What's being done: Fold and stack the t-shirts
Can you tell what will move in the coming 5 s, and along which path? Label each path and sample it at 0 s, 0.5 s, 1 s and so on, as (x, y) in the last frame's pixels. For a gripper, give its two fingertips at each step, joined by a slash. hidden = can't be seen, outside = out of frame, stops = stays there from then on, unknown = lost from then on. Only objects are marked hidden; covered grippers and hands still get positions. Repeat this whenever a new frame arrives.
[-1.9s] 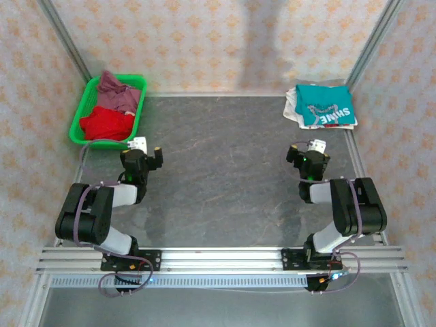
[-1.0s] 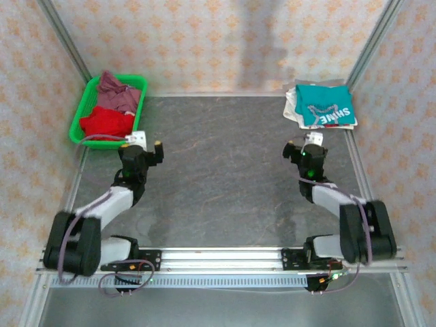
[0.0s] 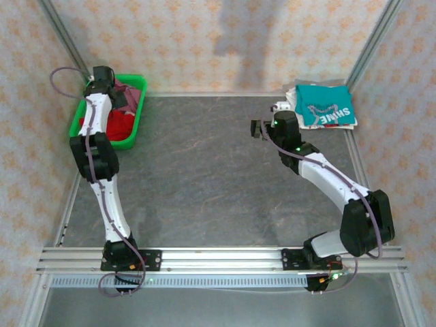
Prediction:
red t-shirt: (107, 123) (107, 124) (107, 124) (107, 119) (116, 103) (143, 95) (175, 115) (208, 134) (216, 140) (214, 140) (211, 141)
robot's left gripper: (96, 109)/(117, 102) (99, 127)/(121, 121) (106, 125)/(112, 123) (97, 103)/(97, 103) (90, 54)/(90, 54) (151, 40)/(151, 40) (195, 53)/(207, 53) (183, 134)/(199, 135) (199, 174)/(202, 174) (175, 158)/(175, 158) (156, 163)/(156, 163)
robot's right gripper: (257, 122)/(282, 121) (259, 125)/(285, 125) (259, 124)/(284, 123) (259, 119)/(284, 119) (259, 118)/(284, 118) (267, 111)/(293, 113) (276, 113)/(303, 118) (265, 126)/(288, 129) (251, 138)/(269, 141) (249, 129)/(269, 132) (243, 119)/(260, 121)

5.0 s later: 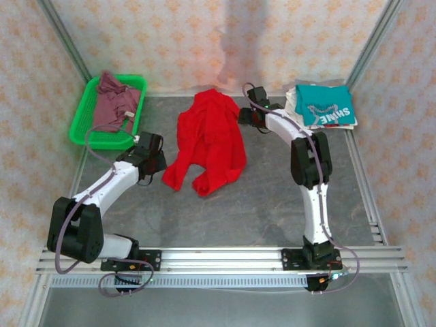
red t-shirt: (211, 141) (211, 141) (208, 140) (205, 139) (206, 136) (212, 138) (209, 138) (207, 138) (204, 131) (197, 138) (206, 153)
robot's left gripper: (156, 163)/(156, 163) (173, 178)/(182, 177) (166, 159)/(166, 159) (155, 145)/(155, 145) (146, 142)/(146, 142) (149, 158)/(149, 158) (149, 168)/(149, 168) (143, 160)/(143, 160) (114, 108)/(114, 108) (54, 77)/(54, 77) (93, 33)/(93, 33)
robot's right gripper: (243, 119)/(260, 121) (241, 130)/(255, 134) (238, 159)/(253, 162) (217, 177)/(226, 179) (243, 155)/(243, 155) (270, 142)/(281, 146) (273, 178)/(285, 184) (277, 169)/(277, 169) (300, 121)/(300, 121) (337, 107)/(337, 107) (312, 90)/(312, 90)

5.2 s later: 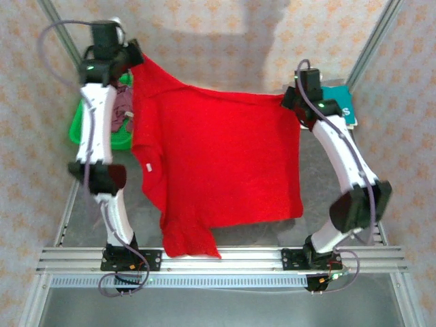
red t-shirt: (214, 158) (215, 161) (215, 161) (215, 161) (215, 161) (215, 161) (216, 159) (213, 149) stops
robot's left gripper: (135, 50)/(135, 50) (158, 80)/(175, 75) (164, 109)/(179, 106) (169, 141)/(180, 138) (164, 161)/(175, 158) (163, 159)/(173, 157) (166, 146)/(175, 143) (167, 131)/(175, 127) (152, 142)/(165, 136) (147, 210)/(160, 200) (155, 211)/(166, 203)
robot's right gripper: (295, 97)/(295, 97) (276, 91)/(292, 98) (269, 127)/(283, 132) (262, 142)/(272, 146) (259, 148)/(268, 151) (258, 134)/(267, 137) (256, 124)/(265, 127) (253, 113)/(262, 117) (251, 116)/(266, 120) (269, 165)/(285, 168) (259, 166)/(275, 166)

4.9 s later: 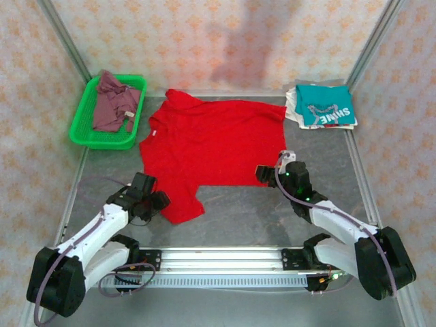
robot's left gripper: (154, 210)/(165, 202) (158, 211)/(165, 207) (166, 203)/(166, 203) (165, 193)/(165, 193) (163, 202)/(163, 202) (158, 208)/(158, 208) (156, 211)/(156, 211) (155, 212)/(155, 212) (154, 212)/(154, 212) (154, 210)/(154, 210) (153, 206)/(153, 206)
robot's right gripper: (260, 167)/(275, 167) (260, 165)/(275, 166) (277, 161)/(295, 168) (287, 182)/(299, 191) (291, 188)/(295, 192) (294, 186)/(294, 186) (290, 184)/(299, 191) (292, 188)/(297, 192) (290, 178)/(295, 182) (291, 180)/(293, 182) (294, 182)/(294, 182)

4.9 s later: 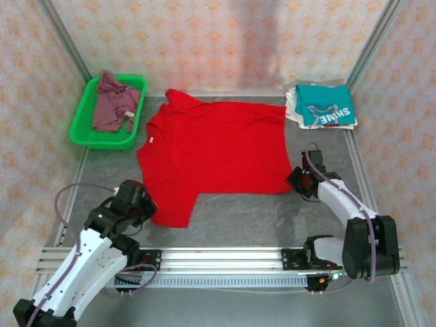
red t-shirt: (211, 153) (212, 149) (213, 144) (213, 139) stops
robot's left gripper: (153, 207)/(153, 207) (153, 187)/(153, 187) (144, 165)/(144, 165) (148, 148)/(148, 148) (152, 130)/(153, 130) (149, 137)/(159, 134) (157, 160)/(168, 156) (166, 159)/(167, 159) (170, 138)/(170, 138) (186, 118)/(195, 118) (167, 128)/(178, 126)
robot's right gripper: (293, 182)/(293, 182) (294, 180)/(294, 180) (293, 162)/(293, 162) (291, 156)/(291, 156) (288, 146)/(290, 147) (287, 139)/(293, 144) (274, 148)/(281, 152) stops

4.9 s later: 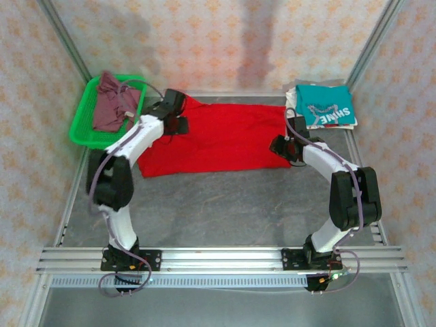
red t-shirt: (213, 137) (213, 145) (214, 153) (214, 159) (214, 158) (215, 157) (215, 156) (215, 157) (216, 160) (223, 169) (223, 170)
robot's left gripper: (171, 128)/(183, 127) (153, 158)/(162, 154) (148, 176)/(158, 173) (155, 155)/(164, 151) (173, 154)/(179, 152) (180, 141)/(186, 139) (179, 138)/(186, 136) (160, 165)/(169, 162) (159, 177)/(168, 174) (167, 192)/(176, 189) (164, 142)/(176, 139)
robot's right gripper: (273, 147)/(280, 151) (270, 146)/(276, 149) (274, 170)/(281, 174) (271, 165)/(278, 171) (268, 158)/(275, 164) (268, 157)/(275, 163) (268, 157)/(276, 163) (266, 158)/(275, 162) (269, 168)/(277, 173) (276, 178)/(284, 184) (275, 161)/(283, 166)

